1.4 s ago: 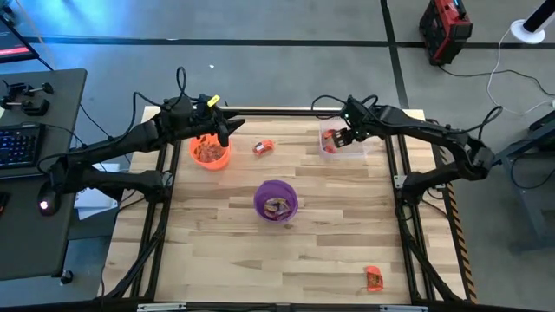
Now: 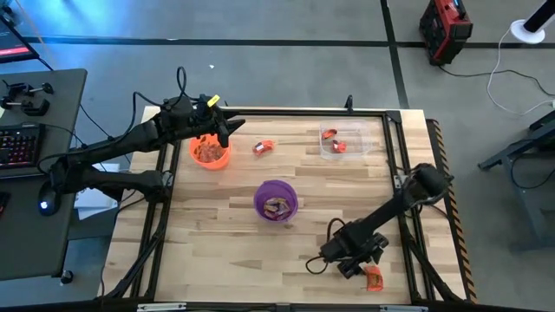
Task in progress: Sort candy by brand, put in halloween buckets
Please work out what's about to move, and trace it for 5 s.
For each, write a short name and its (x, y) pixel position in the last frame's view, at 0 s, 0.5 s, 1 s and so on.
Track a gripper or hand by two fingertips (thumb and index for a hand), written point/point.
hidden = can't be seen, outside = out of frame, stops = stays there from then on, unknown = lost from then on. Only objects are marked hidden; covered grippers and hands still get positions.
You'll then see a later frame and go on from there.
flat orange candy packet: (374, 278) (376, 276) (378, 275) (378, 275) (379, 273) (378, 271) hidden (347, 143) (353, 143) stops
orange and white wrapped candy: (264, 146) (264, 146) (264, 146) (264, 146) (264, 146) (264, 146) (264, 146) (264, 146) (264, 146) (265, 146) (278, 143)
robot's left gripper: (239, 113)/(245, 120) (239, 113)/(245, 120) (238, 110)/(243, 117) (237, 108)/(242, 115) (237, 108)/(242, 115) (237, 108)/(243, 115) (237, 101)/(242, 108) (255, 112)/(260, 118) (254, 132)/(260, 140) (256, 140)/(261, 147) (262, 143)/(262, 144)
robot's right gripper: (366, 274)/(377, 265) (373, 268)/(374, 268) (366, 240)/(366, 240) (372, 274)/(381, 268) (379, 274)/(391, 267) (381, 272)/(383, 271) (338, 157)/(338, 157) (345, 134)/(353, 132) (333, 125)/(344, 124) (329, 130)/(340, 129) (327, 125)/(337, 125)

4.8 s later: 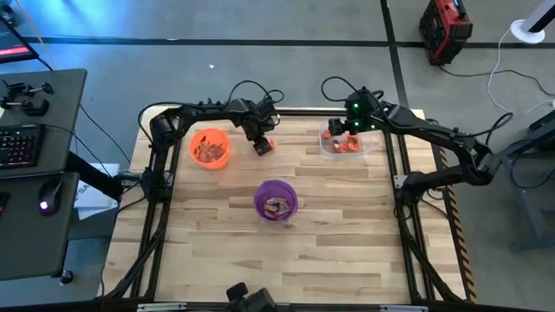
orange and white wrapped candy: (265, 146) (297, 139) (328, 132) (340, 132) (339, 137) stops
robot's left gripper: (259, 142)/(262, 148) (282, 121)/(282, 121) (332, 127)/(332, 128) (329, 124)/(334, 131) (290, 122)/(291, 124) (229, 142)/(229, 142) (226, 155)/(226, 155) (226, 157)/(226, 157) (226, 157)/(226, 157) (226, 157)/(226, 157) (218, 160)/(218, 160)
robot's right gripper: (329, 129)/(339, 128) (334, 108)/(341, 108) (341, 94)/(348, 96) (340, 94)/(349, 96) (340, 109)/(346, 108) (332, 135)/(332, 135) (336, 162)/(336, 162) (349, 176)/(349, 176) (348, 181)/(348, 181) stops

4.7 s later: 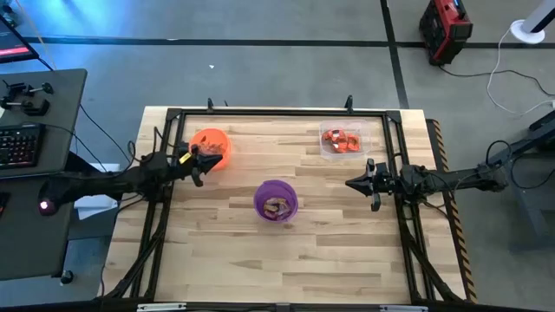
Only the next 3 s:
human hand: outside outside outside (1, 260)/(8, 250) (9, 243)/(18, 233) (24, 215)/(34, 203) (32, 198)/(43, 185)

